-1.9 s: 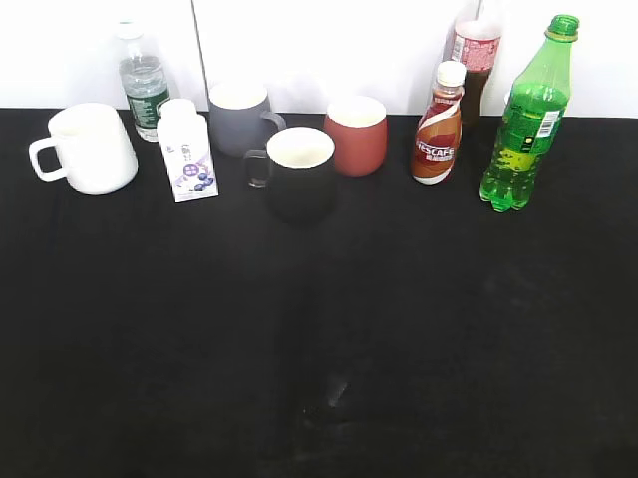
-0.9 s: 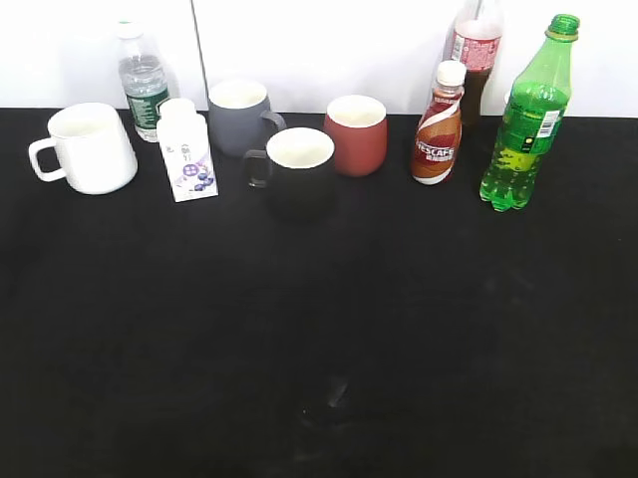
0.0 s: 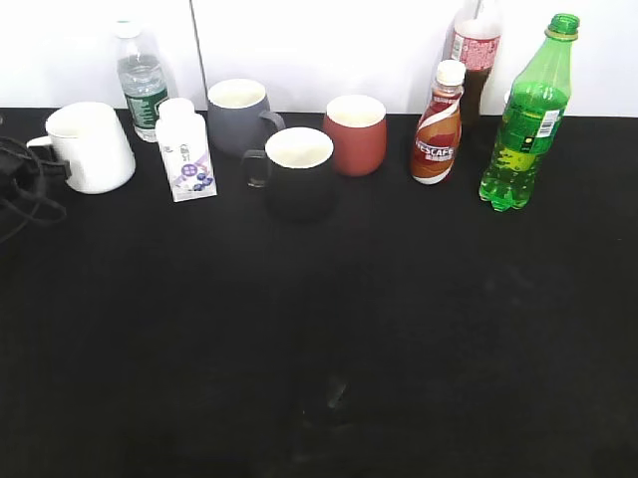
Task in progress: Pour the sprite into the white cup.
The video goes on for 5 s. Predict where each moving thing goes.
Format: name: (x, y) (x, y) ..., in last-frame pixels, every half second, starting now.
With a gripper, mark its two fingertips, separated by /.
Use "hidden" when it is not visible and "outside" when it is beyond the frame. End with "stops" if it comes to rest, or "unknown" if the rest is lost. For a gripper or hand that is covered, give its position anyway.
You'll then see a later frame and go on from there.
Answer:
white mug: (88, 148) (83, 144) (60, 114) (147, 142) (155, 150) (159, 153) (162, 157) (168, 170) (176, 195) (176, 191) (175, 188)
green Sprite bottle: (529, 119) (529, 119) (529, 119) (530, 119) (510, 115) (423, 98) (336, 82) (294, 78) (309, 89) (305, 75) (305, 69)
robot's left gripper: (7, 154)/(47, 151) (39, 143)/(45, 143) outside/(4, 103) (89, 105)/(95, 107) (104, 109)/(109, 110) (104, 109)/(110, 110) (117, 116)/(122, 118) (128, 144)/(133, 147) (132, 144)/(137, 147) (131, 139)/(136, 141) (131, 137)/(136, 140)
robot's right gripper: outside outside outside (543, 167)/(602, 166) (491, 152)/(542, 151) (482, 153)/(516, 150) (354, 100)/(387, 77) (333, 108)/(342, 68) (354, 74)/(357, 34) (360, 47)/(362, 6) (361, 41)/outside

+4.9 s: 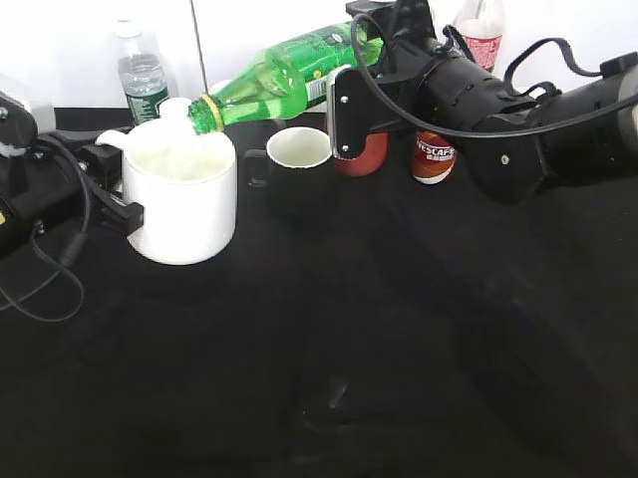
white mug: (176, 191) (167, 170) (91, 135) (44, 114) (72, 132) (93, 144) stops
green Sprite bottle: (305, 72) (305, 56) (327, 30) (363, 11) (433, 9) (522, 41) (537, 108) (526, 118) stops
robot's left gripper: (131, 138)/(136, 140) (121, 119)/(127, 122) (7, 88)/(14, 88) (9, 116)/(14, 116) (33, 144)/(56, 141) (13, 127)/(49, 127) (54, 125)/(88, 130) (74, 225)/(111, 228) outside outside outside
robot's right gripper: (361, 41)/outside (357, 43)/(366, 1) (328, 55)/(361, 33) (327, 52)/(361, 36) (332, 51)/(366, 36) (511, 71)/(547, 71) (493, 150)/(525, 151) (512, 207)/(566, 205) outside outside outside

